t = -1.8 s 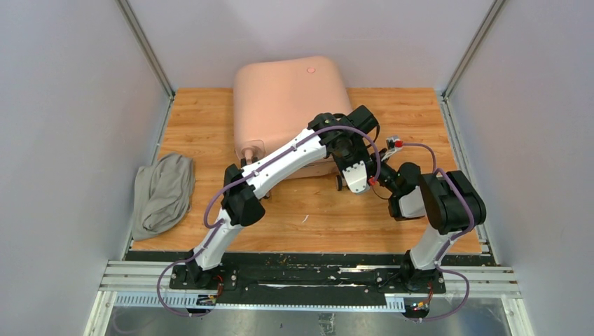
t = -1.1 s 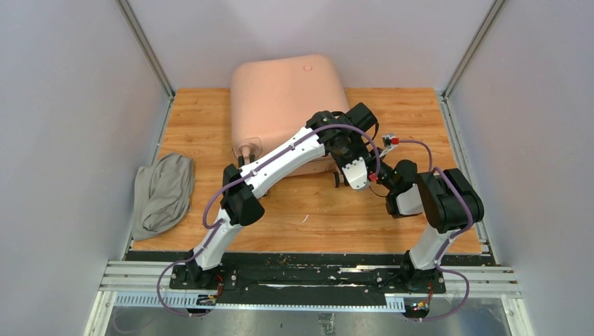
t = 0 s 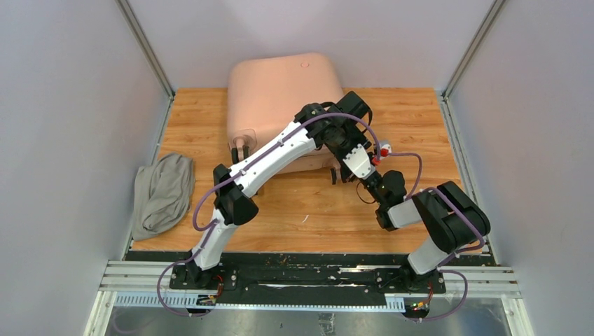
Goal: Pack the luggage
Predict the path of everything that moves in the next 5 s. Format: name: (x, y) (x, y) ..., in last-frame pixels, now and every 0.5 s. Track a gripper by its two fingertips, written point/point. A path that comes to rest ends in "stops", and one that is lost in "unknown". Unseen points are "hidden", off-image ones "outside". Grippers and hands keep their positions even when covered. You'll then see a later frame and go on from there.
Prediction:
pink hard-shell suitcase: (285, 114) (280, 119) (276, 122) (276, 124) (277, 126) (276, 127) (274, 126) stops
robot's left gripper: (351, 134)/(341, 143) (349, 124)/(341, 136) (350, 119)/(345, 132) (353, 124)/(346, 137) (349, 125)/(343, 139) (350, 126)/(344, 139) (346, 122)/(339, 136) stops
robot's right gripper: (336, 155)/(336, 155) (334, 150)/(334, 150) (309, 167)/(309, 167) (346, 157)/(360, 153) (343, 149)/(355, 144) (338, 151)/(344, 146) (337, 146)/(342, 142) (333, 147)/(333, 147) (333, 147)/(333, 146) (335, 145)/(335, 145) (338, 144)/(338, 144)

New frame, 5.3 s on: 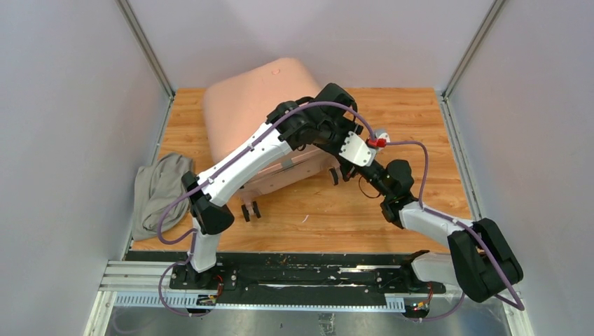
pink hard-shell suitcase: (271, 127) (270, 128) (266, 130) (259, 135) (254, 141) (268, 150) (265, 152) (262, 154) (258, 155) (261, 159) (262, 163)
robot's left gripper: (343, 127)/(336, 141) (343, 124)/(338, 139) (338, 128)/(332, 143) (333, 132)/(326, 147) (334, 130)/(330, 145) (361, 136)/(356, 151) (349, 135)/(343, 150) (339, 136)/(333, 151) (329, 136)/(323, 151) (320, 132)/(314, 148) (304, 73)/(304, 73)
robot's right gripper: (333, 150)/(333, 150) (330, 152)/(330, 152) (324, 157)/(324, 157) (317, 161)/(317, 161) (320, 159)/(320, 159) (350, 149)/(350, 149) (353, 161)/(362, 157) (339, 174)/(348, 170) (335, 176)/(340, 171) (329, 164)/(337, 155) (325, 172)/(336, 160)

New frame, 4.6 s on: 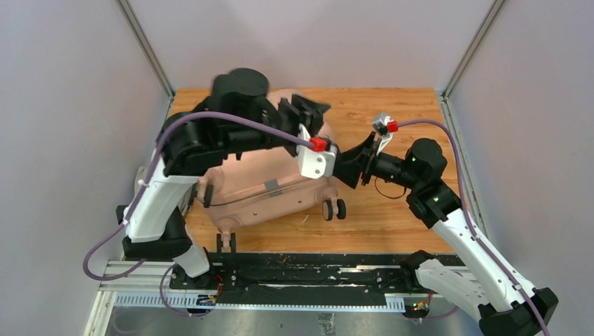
robot's left gripper: (328, 109)/(325, 124) (303, 91)/(303, 91) (182, 92)/(206, 112) (163, 152)/(187, 164) (176, 159)/(198, 170) (176, 159)/(198, 170) (179, 155)/(200, 172) (209, 190)/(200, 222) (226, 201)/(207, 224) (231, 214)/(214, 232) (230, 209)/(217, 223)
robot's right gripper: (326, 166)/(333, 155) (328, 174)/(340, 164) (331, 195)/(349, 184) (338, 218)/(350, 211) (324, 204)/(332, 198) (324, 200)/(325, 199) (325, 199)/(325, 199) (323, 197)/(323, 197) (323, 195)/(323, 195) (322, 193)/(322, 193) (325, 189)/(325, 189)

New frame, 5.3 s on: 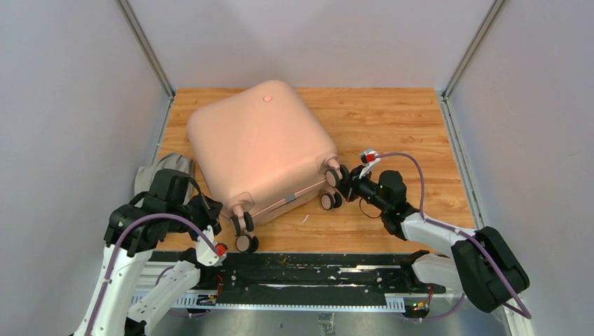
robot's left gripper: (222, 205)/(222, 205) (242, 200)/(221, 221) (257, 211)/(235, 218) (254, 208)/(238, 213) (247, 194)/(247, 194) (271, 197)/(243, 208) (282, 206)/(253, 220) (267, 210)/(255, 220) (274, 195)/(262, 205) (267, 202)/(256, 212) (266, 203)/(255, 213)
robot's right gripper: (332, 180)/(332, 180) (332, 181)/(332, 181) (332, 181)/(332, 181) (336, 178)/(336, 178) (340, 174)/(340, 174) (343, 173)/(343, 173) stops

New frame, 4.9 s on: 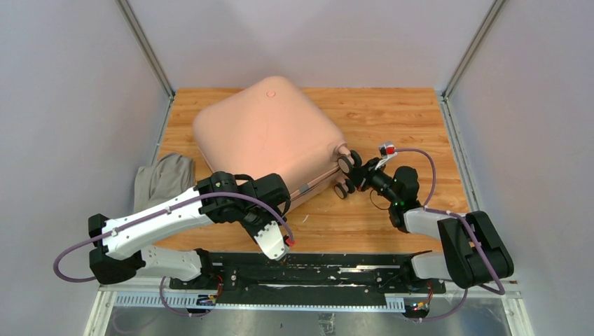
robot's left gripper: (266, 203)/(255, 213) (264, 203)/(252, 213) (260, 205)/(248, 215) (278, 199)/(267, 209) (270, 197)/(259, 207) (268, 195)/(257, 205) (266, 192)/(255, 203) (266, 192)/(255, 202) (266, 192)/(255, 202) (258, 196)/(246, 206) (253, 201)/(240, 210)
robot's right gripper: (344, 169)/(344, 169) (339, 173)/(339, 173) (326, 184)/(326, 184) (305, 206)/(313, 196) (344, 180)/(363, 175) (334, 169)/(342, 165) (333, 167)/(334, 167) (331, 167)/(331, 167) (333, 166)/(333, 166) (322, 175)/(322, 175) (299, 190)/(299, 190)

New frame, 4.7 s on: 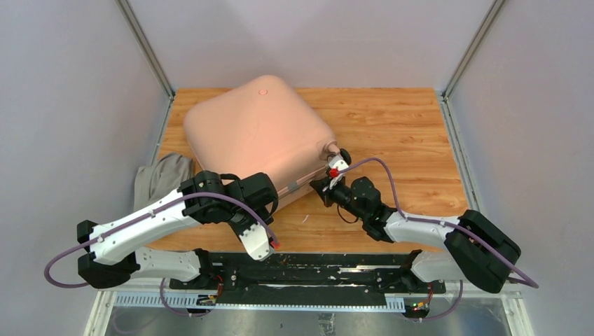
pink hard-shell suitcase: (259, 146) (257, 147) (265, 144) (267, 143) (267, 142) (267, 141) (267, 140) stops
robot's left gripper: (255, 199)/(243, 208) (251, 203)/(238, 212) (277, 193)/(266, 204) (278, 191)/(267, 202) (278, 188)/(268, 199) (279, 188)/(268, 198) (279, 188)/(268, 199) (287, 166)/(287, 166) (290, 179)/(273, 200) (289, 187)/(272, 206) (284, 190)/(275, 201)
robot's right gripper: (309, 183)/(309, 183) (293, 193)/(293, 193) (319, 180)/(329, 173) (323, 183)/(333, 174) (315, 176)/(321, 169) (315, 181)/(324, 172) (315, 175)/(322, 169) (315, 171)/(315, 171) (316, 172)/(316, 172) (321, 180)/(330, 173) (315, 177)/(323, 170)

